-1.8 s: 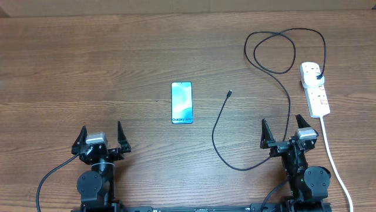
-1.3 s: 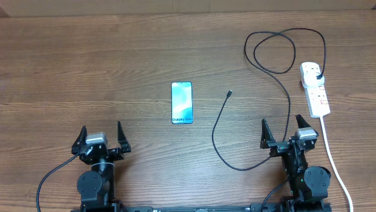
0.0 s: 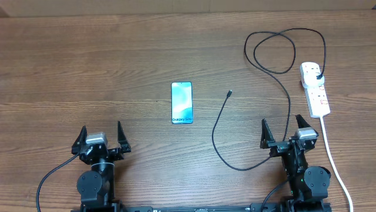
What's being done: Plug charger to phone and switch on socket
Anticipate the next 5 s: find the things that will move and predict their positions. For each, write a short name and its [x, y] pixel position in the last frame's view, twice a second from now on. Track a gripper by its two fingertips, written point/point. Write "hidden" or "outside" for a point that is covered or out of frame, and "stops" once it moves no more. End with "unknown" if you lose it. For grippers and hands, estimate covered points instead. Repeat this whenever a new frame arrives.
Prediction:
robot's left gripper: [86, 128]/[119, 123] [86, 128]/[119, 123] [107, 122]/[132, 121] [106, 115]/[133, 121] [104, 84]/[136, 87] [132, 76]/[165, 73] [156, 76]/[187, 73] [169, 96]/[197, 93] [169, 97]/[196, 96] stops

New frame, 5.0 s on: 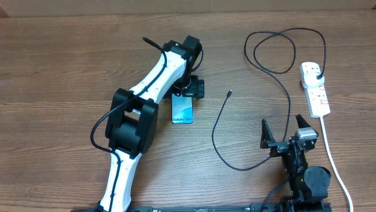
robot's left gripper: [171, 98]/[197, 98] [169, 99]/[194, 99] [169, 98]/[194, 98] [170, 102]/[195, 101] [170, 106]/[195, 104] [170, 106]/[195, 104] [171, 106]/[193, 103] [172, 105]/[192, 103] [173, 106]/[193, 103] [172, 106]/[192, 103] [179, 110]/[197, 103]

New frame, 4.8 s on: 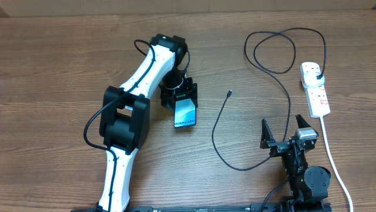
blue-screen Galaxy phone: [184, 107] [184, 100] [190, 86] [193, 75] stops
robot's left gripper: [177, 110]/[196, 106] [179, 107]/[193, 93] [187, 93]/[194, 74] [192, 82]/[195, 60] stops
robot's right gripper: [264, 120]/[296, 115] [264, 120]/[296, 115] [264, 120]/[296, 115] [264, 120]/[296, 115] [263, 119]/[295, 113] [247, 132]/[265, 121] [254, 116]/[279, 116] [214, 106]/[241, 99] [187, 89]/[216, 83] [182, 83]/[208, 79] [187, 81]/[205, 78]

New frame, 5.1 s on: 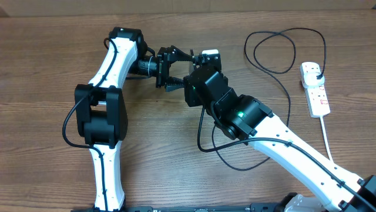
robot's right gripper: [187, 80]/[205, 78] [183, 82]/[199, 80] [187, 81]/[200, 79] [189, 81]/[200, 79] [190, 80]/[198, 79] [193, 80]/[196, 80] [197, 79]/[197, 79] [198, 74]/[198, 74] [197, 75]/[197, 77] [198, 78]/[198, 78] [196, 78]/[196, 79]

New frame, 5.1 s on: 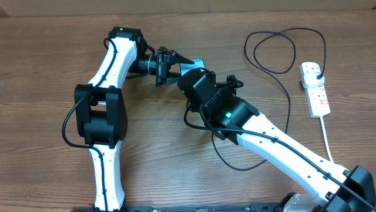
blue-screen Galaxy phone: [194, 79] [194, 78] [194, 77] [192, 77] [190, 75] [185, 72] [174, 65] [164, 59] stops
robot's left gripper: [193, 75]/[194, 62] [193, 72]/[194, 65] [194, 70]/[194, 69] [194, 69]/[194, 68] [190, 80]/[190, 80] [182, 66]/[183, 66] [162, 60]/[163, 60] stops
robot's right gripper: [195, 79]/[195, 79] [195, 77]/[195, 78] [193, 70]/[194, 85] [194, 60]/[209, 86] [267, 83]/[287, 108] [271, 94]/[296, 115] [263, 100]/[289, 120] [240, 97]/[267, 112] [225, 104]/[252, 115] [222, 87]/[249, 96] [228, 85]/[247, 95]

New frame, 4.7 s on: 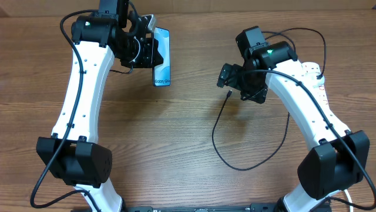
robot's right gripper: [222, 85]/[248, 97] [228, 86]/[244, 95] [225, 92]/[242, 99] [224, 91]/[238, 97] [223, 93]/[234, 97] [226, 96]/[232, 99] [227, 97]/[230, 98] [225, 96]/[230, 98] [226, 98]/[231, 100] [227, 98]/[229, 99] [227, 98]/[227, 98]

